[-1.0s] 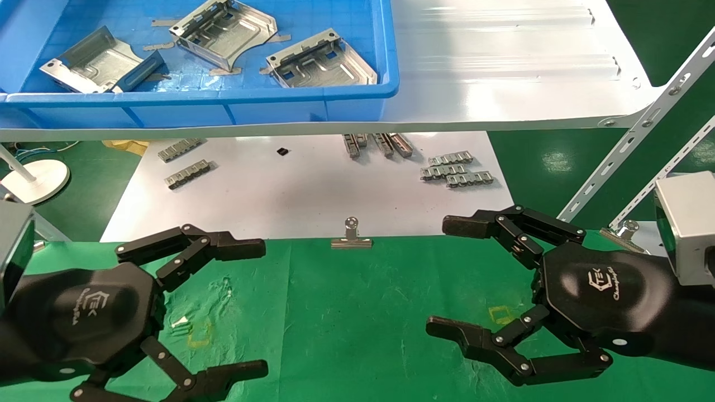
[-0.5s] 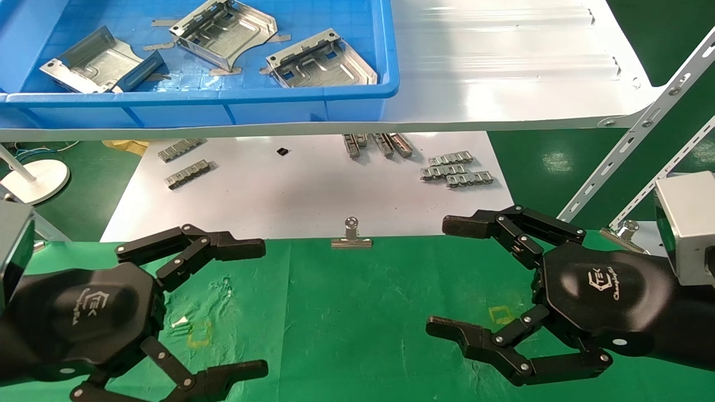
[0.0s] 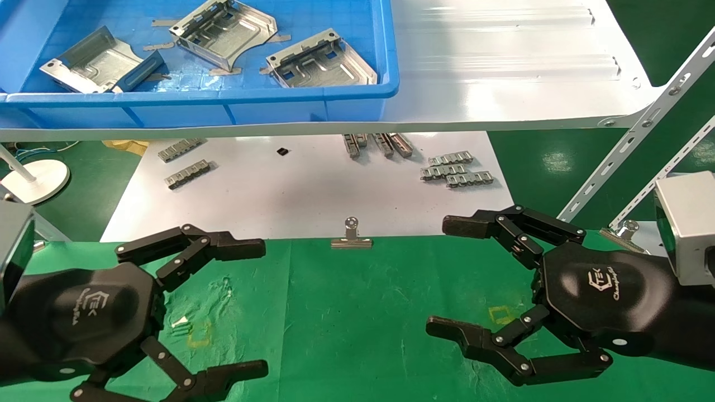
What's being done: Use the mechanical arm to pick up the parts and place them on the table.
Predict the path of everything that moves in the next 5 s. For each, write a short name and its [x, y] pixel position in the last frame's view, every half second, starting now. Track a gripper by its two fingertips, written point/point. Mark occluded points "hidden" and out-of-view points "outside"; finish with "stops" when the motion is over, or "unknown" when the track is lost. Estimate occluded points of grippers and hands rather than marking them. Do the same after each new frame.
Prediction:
stamped metal bracket: [223, 32] [223, 32] [223, 32] [223, 32] [223, 32] [223, 32] [225, 31] [227, 27] [230, 23] [251, 21] [242, 136]
robot's left gripper: [264, 353]/[261, 254] [264, 353]/[261, 254] [264, 353]/[261, 254] [260, 317]/[254, 224] [238, 66]/[204, 14] [223, 9]/outside [222, 19]/outside [220, 11]/outside outside outside [241, 95]/[239, 84]
robot's right gripper: [435, 322]/[443, 221] [433, 319]/[441, 223] [424, 303]/[431, 233] [418, 279]/[421, 250] [418, 267]/[418, 261] [418, 266]/[418, 261] [418, 266]/[418, 261] [418, 266]/[418, 261] [418, 274]/[420, 254] [422, 296]/[428, 237] [431, 316]/[439, 225]

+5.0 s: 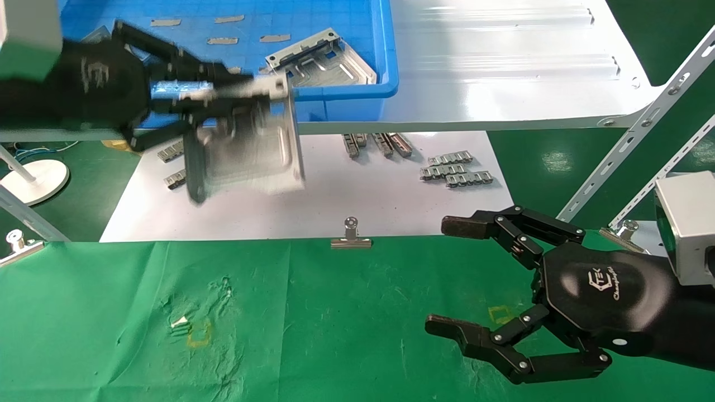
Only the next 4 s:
stamped metal bracket: [242, 136] [218, 237] [198, 319] [199, 326] stops
robot's left gripper: [241, 95]/[239, 84] [220, 254]/[221, 246] [211, 286]/[212, 278] [216, 273]/[216, 256] [216, 264]/[211, 227] [229, 269]/[221, 217] [246, 270]/[235, 211] [256, 283]/[246, 215] [263, 330]/[258, 241]

